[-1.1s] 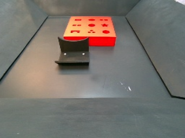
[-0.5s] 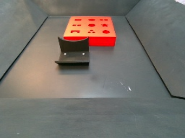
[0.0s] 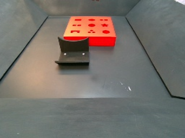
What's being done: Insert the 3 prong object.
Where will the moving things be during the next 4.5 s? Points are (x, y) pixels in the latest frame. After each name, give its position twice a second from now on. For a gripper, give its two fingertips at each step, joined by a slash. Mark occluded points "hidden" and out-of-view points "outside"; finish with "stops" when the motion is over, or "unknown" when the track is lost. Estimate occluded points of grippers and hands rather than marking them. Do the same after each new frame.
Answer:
brown three-prong peg: (95, 0) (94, 6) (93, 10) (92, 13) (91, 17) (89, 18) (90, 18) (91, 20) (92, 26) (93, 29)
robot gripper: outside (87, 5)/(100, 4) (87, 7)/(99, 7) (86, 12)/(98, 11) (85, 16)/(97, 15) (83, 18)/(95, 18) (84, 18)/(96, 18) (85, 20)/(97, 20) (86, 26)/(98, 25) (87, 29)/(98, 29)

